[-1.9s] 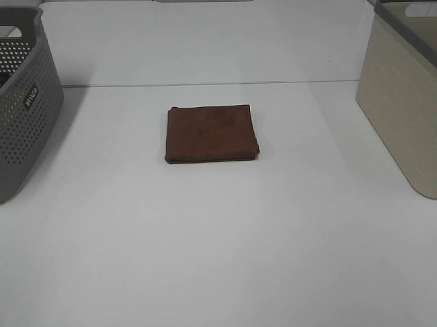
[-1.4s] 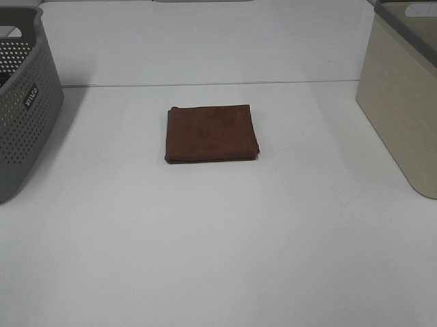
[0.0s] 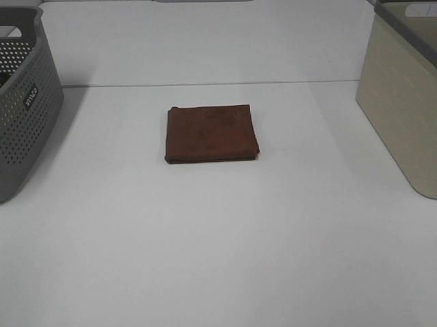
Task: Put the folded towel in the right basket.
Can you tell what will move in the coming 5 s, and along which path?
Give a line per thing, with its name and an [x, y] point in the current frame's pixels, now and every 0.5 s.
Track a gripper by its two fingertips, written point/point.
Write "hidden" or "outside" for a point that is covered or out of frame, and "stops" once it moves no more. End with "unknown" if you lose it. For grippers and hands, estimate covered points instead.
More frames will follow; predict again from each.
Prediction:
black robot gripper: outside outside outside outside outside outside outside [285, 29]/[327, 26] [258, 93]/[293, 97] [251, 118]/[281, 126] [245, 125]/[267, 130]

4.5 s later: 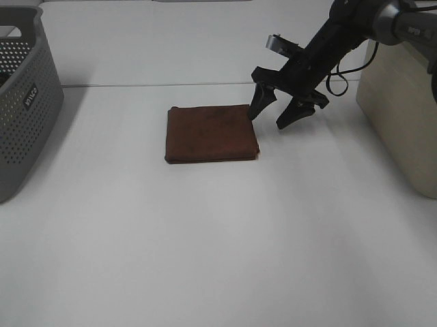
folded brown towel: [211, 134] [210, 135] [209, 135] [216, 126] [262, 68] [343, 19] [412, 5] hidden hidden hidden hidden
black robot gripper: [251, 119]/[280, 128] [245, 125]/[267, 130] [239, 131]/[253, 132] [236, 122]/[243, 120] [243, 80]/[247, 78] outside outside outside outside outside outside

